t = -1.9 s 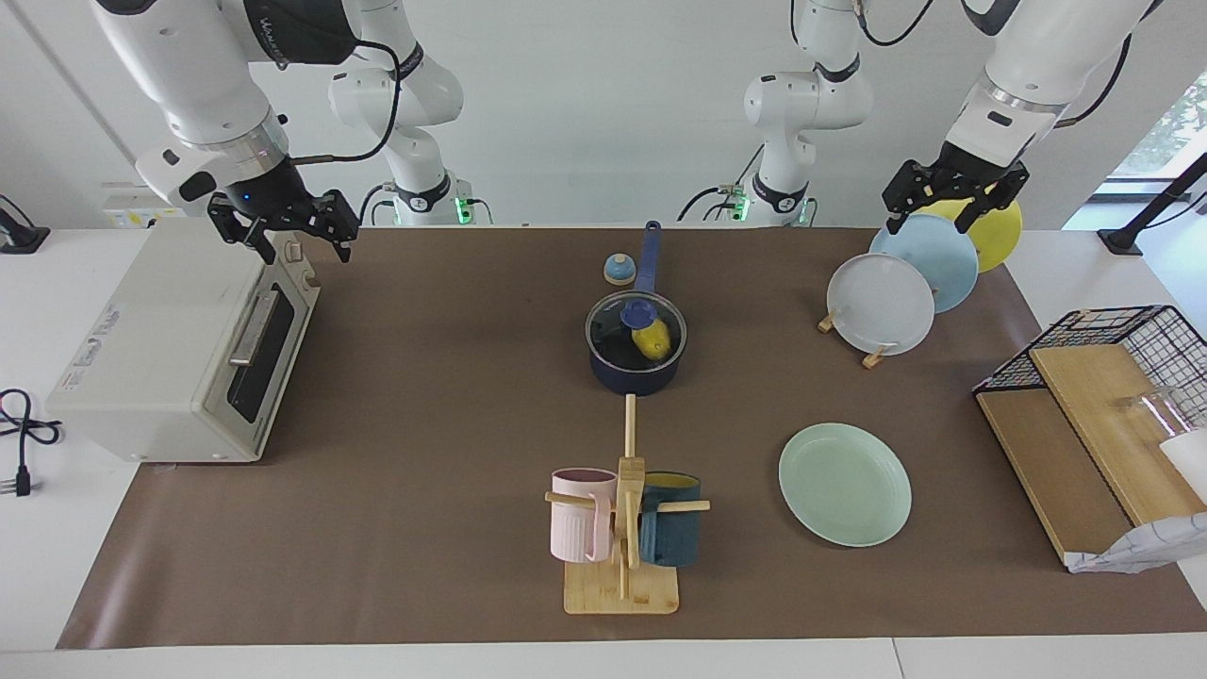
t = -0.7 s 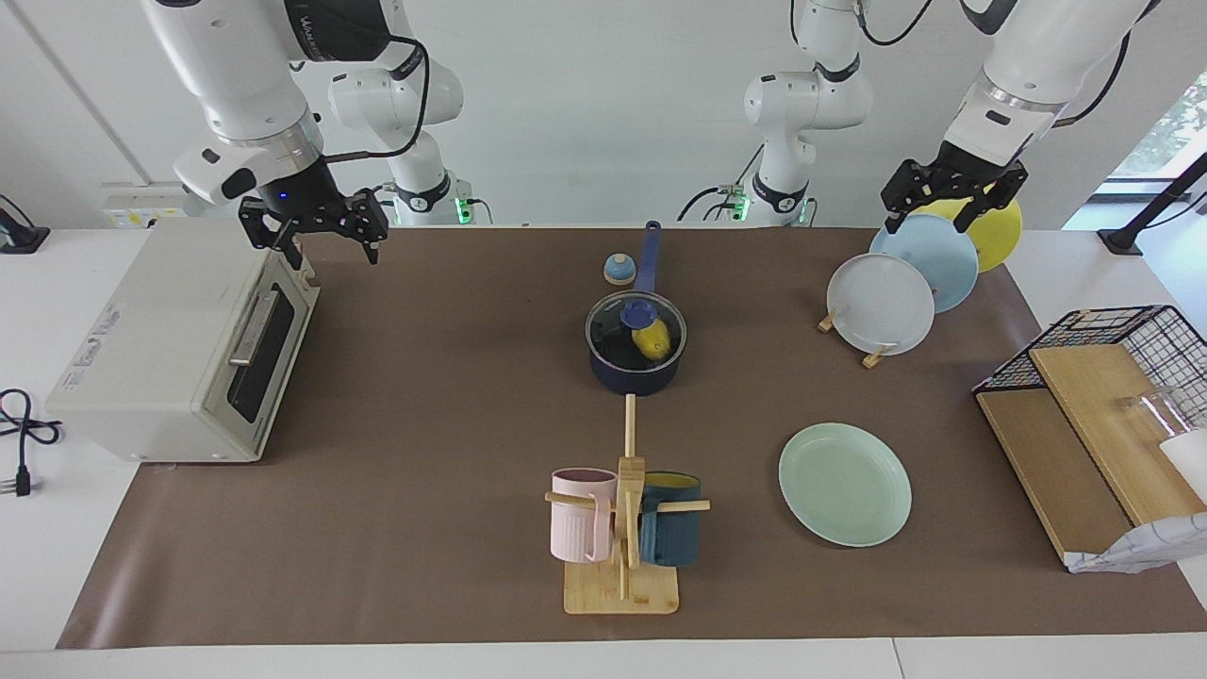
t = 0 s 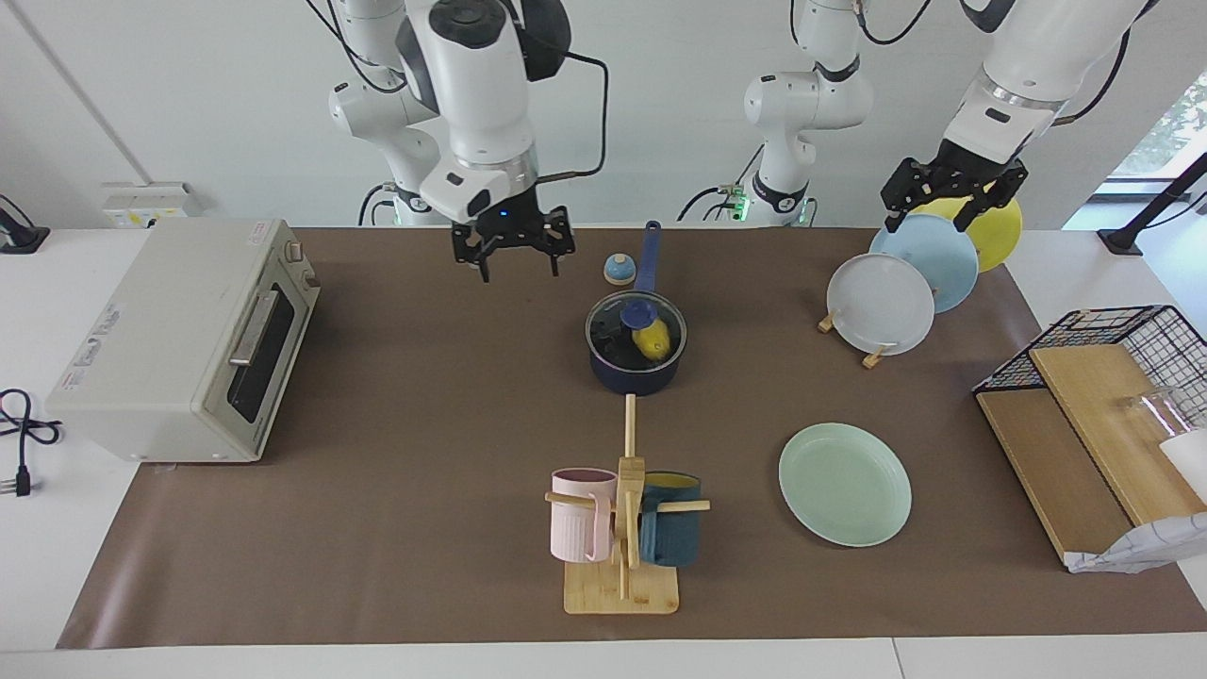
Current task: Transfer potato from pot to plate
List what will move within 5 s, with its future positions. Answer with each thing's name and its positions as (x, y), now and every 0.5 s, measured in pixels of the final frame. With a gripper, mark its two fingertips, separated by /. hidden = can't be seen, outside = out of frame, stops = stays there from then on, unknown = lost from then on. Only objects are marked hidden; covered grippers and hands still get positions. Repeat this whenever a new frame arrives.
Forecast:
glass lid with blue knob: (636, 330) (636, 330) (636, 330) (636, 330) (636, 330) (636, 330) (636, 330) (636, 330) (637, 328) (573, 347) (492, 374)
robot's left gripper: (896, 227)/(960, 225) (904, 239)/(968, 238) (908, 241)/(973, 239) (907, 241)/(971, 239) (904, 241)/(968, 239) (893, 239)/(955, 236) (889, 236)/(951, 235) (888, 235)/(950, 234) (878, 234)/(940, 234) (826, 230)/(889, 231) (704, 262)/(763, 261)
robot's right gripper: (490, 277)/(553, 272) (594, 296)/(652, 291) (611, 308)/(666, 303) (616, 320)/(668, 315) (614, 328)/(665, 322) (615, 327)/(660, 322) (616, 327)/(659, 322) (621, 328)/(656, 324) (616, 322)/(653, 318) (558, 339)/(597, 333) (474, 368)/(515, 359)

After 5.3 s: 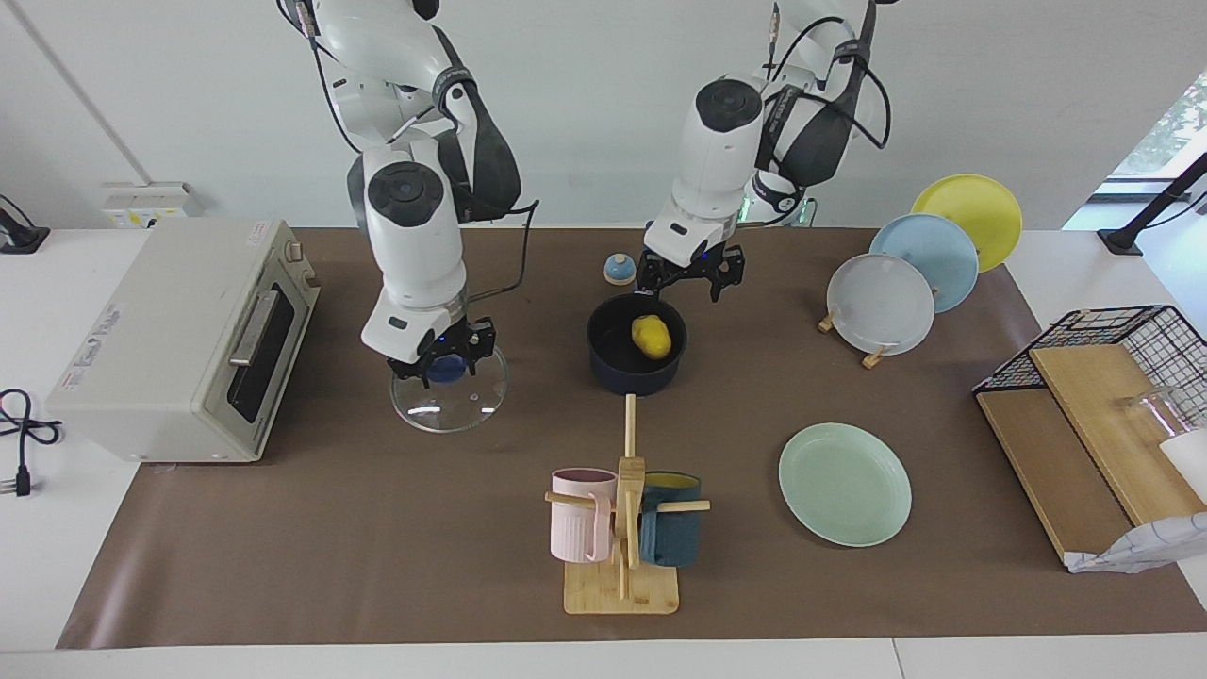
glass lid with blue knob: (449, 389) (418, 398) (403, 403) stops
robot's left gripper: (657, 302)/(711, 299) (624, 334)/(675, 328) (623, 343)/(672, 333) (617, 340)/(664, 328) (613, 337)/(660, 325) (605, 336)/(650, 324) (602, 340)/(646, 326) (608, 334)/(653, 318) (607, 331)/(651, 315) (605, 335)/(649, 319) (623, 349)/(666, 331)
robot's right gripper: (430, 382)/(471, 371) (390, 403)/(428, 391) (382, 403)/(419, 391) (384, 400)/(420, 389) (373, 399)/(426, 382) (366, 359)/(427, 341) (352, 323)/(417, 306) (323, 273)/(391, 264) (302, 258)/(371, 251) (291, 257)/(360, 252) (271, 257)/(339, 254)

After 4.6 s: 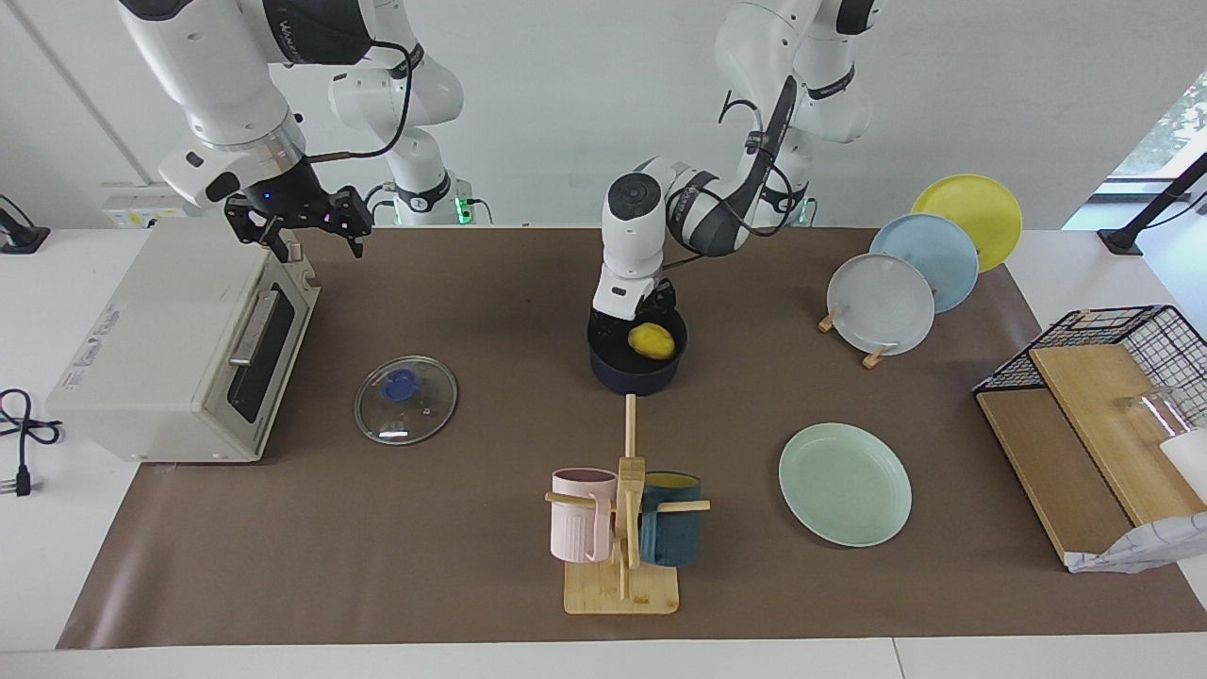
yellow potato: (651, 341) (654, 345) (651, 349) (648, 332) (759, 366) (849, 409) (844, 488) (849, 494) (840, 491) (830, 495) (831, 504)
robot's left gripper: (609, 338)/(653, 321) (623, 349)/(666, 331) (630, 348)/(657, 337) (627, 331)/(655, 320) (719, 314)/(753, 305) (836, 403)/(872, 398) (826, 477)/(861, 475) (832, 479)/(868, 480) (828, 473)/(886, 477) (878, 372)/(945, 370) (901, 229)/(971, 224)
robot's right gripper: (288, 257)/(357, 253) (274, 257)/(342, 254) (270, 255)/(338, 253) stops

